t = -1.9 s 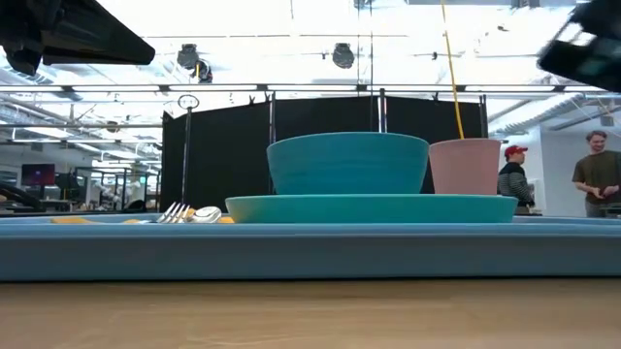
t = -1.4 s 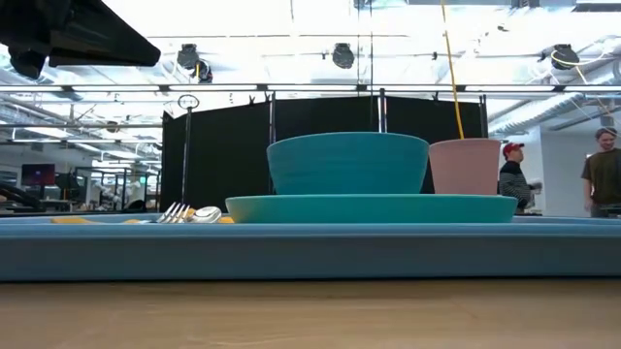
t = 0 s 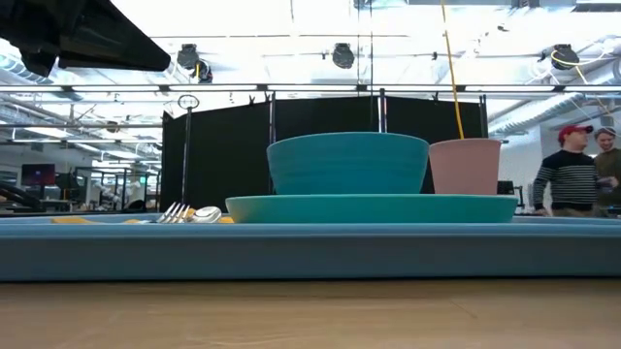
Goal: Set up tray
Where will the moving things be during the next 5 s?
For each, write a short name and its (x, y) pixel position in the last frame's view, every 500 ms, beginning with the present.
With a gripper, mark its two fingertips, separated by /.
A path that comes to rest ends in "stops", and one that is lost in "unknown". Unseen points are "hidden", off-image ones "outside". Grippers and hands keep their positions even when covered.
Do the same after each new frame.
knife with yellow handle: hidden hidden (617, 275) (606, 226) (578, 124) (499, 85) (426, 53) (409, 51) (396, 39) (385, 32) (375, 25)
robot's left gripper: (164, 65)/(167, 62) (176, 79)/(179, 76) (178, 77)/(181, 74) (181, 79)/(184, 76) (195, 73)/(198, 69) (213, 74)/(215, 68) (237, 3)/outside outside outside outside outside
robot's right gripper: outside outside outside outside outside/(603, 145) (516, 121)/(506, 120) (408, 50)/(404, 49) (403, 50)/(399, 49) (379, 36)/(377, 34) (362, 22)/(360, 20) (349, 12)/(347, 10)

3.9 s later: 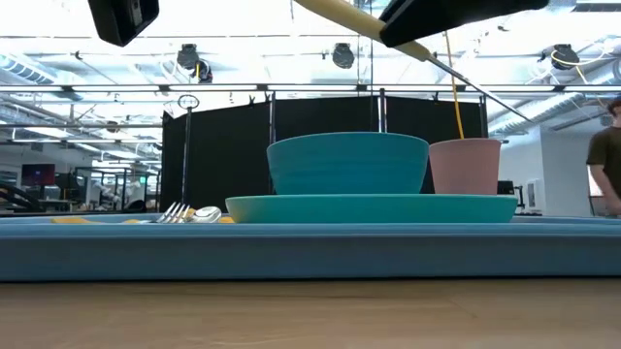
knife with yellow handle: (398, 41) (387, 34) (377, 27) (373, 21) (384, 25) (382, 28) (355, 14) (354, 7) (353, 2) hidden (233, 1)
robot's right gripper: (386, 37)/(383, 34) (364, 25)/(362, 23) (351, 11)/(348, 9) (345, 4)/(343, 2) (345, 2)/(343, 1) (343, 1)/(343, 1) outside outside outside outside outside

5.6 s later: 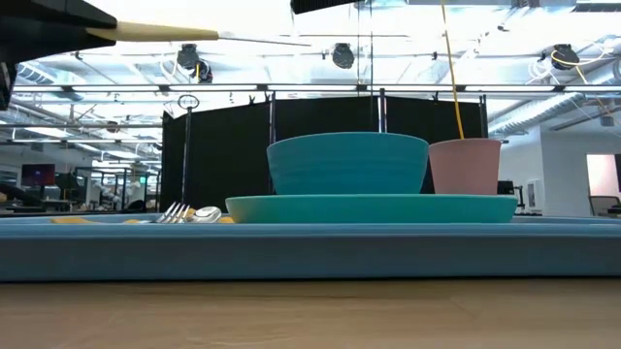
knife with yellow handle: (189, 34) (196, 10) (220, 0) (247, 1) hidden (252, 1) (254, 1) (254, 2) hidden hidden hidden
robot's left gripper: (114, 35)/(114, 26) (116, 6)/outside outside outside outside outside outside outside outside outside outside
robot's right gripper: (297, 6)/(297, 6) outside outside outside outside/(199, 5) outside/(207, 9) outside/(216, 10) outside/(217, 10) outside outside outside

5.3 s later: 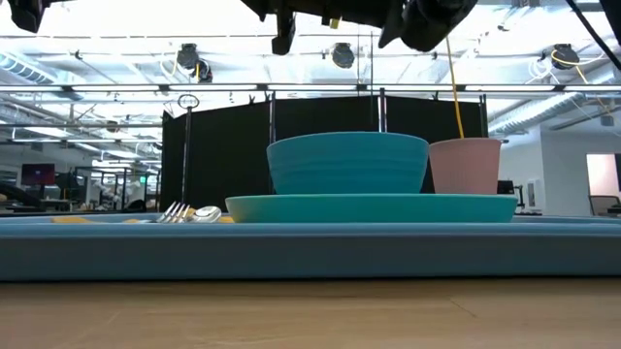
knife with yellow handle: hidden hidden (234, 28) (247, 55) (252, 61) (244, 44) (236, 28) (226, 16) (215, 7) hidden hidden
robot's left gripper: outside outside outside outside (117, 1)/outside (115, 13)/outside (114, 14)/outside (109, 32)/(107, 11) (152, 30)/(152, 5) (170, 26)/outside (196, 27)/outside
robot's right gripper: outside outside (249, 12)/(250, 14) (255, 42)/(256, 44) (264, 56)/(265, 58) (264, 30)/(264, 33) (251, 14)/(252, 19) outside outside/(224, 0) outside outside

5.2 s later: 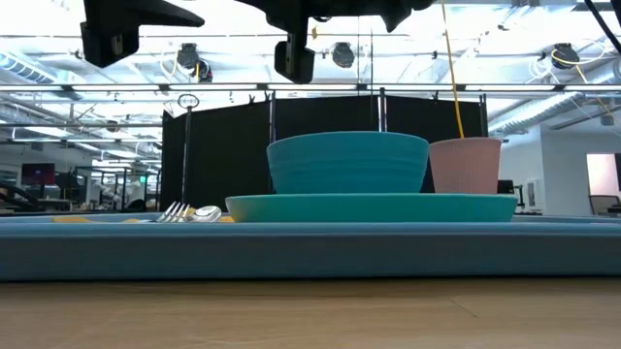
knife with yellow handle: hidden hidden (177, 2) (172, 5) (153, 11) (123, 34) (104, 77) (120, 124) (150, 149) (164, 170) (178, 190)
robot's left gripper: (201, 21)/outside (213, 4)/outside outside (207, 2)/outside (177, 3)/outside (136, 26)/(136, 18) (119, 83)/(120, 74) (147, 120)/(149, 113) (166, 147)/(169, 140) (174, 165)/(177, 158) (194, 193)/(198, 186)

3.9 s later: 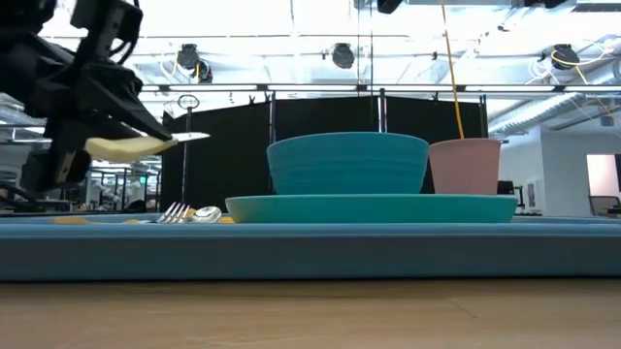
knife with yellow handle: (147, 145) (161, 166) (175, 186) (186, 202) (182, 207) (184, 212) (187, 219) stops
blue tray: (310, 246) (313, 246) (315, 246) (316, 246) (316, 246) (318, 246) stops
robot's left gripper: (162, 143)/(165, 136) (170, 160)/(173, 153) (189, 192)/(193, 185) (197, 198)/(201, 191) (193, 205)/(197, 199) (200, 196)/(203, 190) (203, 199)/(219, 172) (199, 194)/(208, 176) (162, 94)/(162, 93) (171, 73)/(171, 72) (146, 193)/(146, 193)

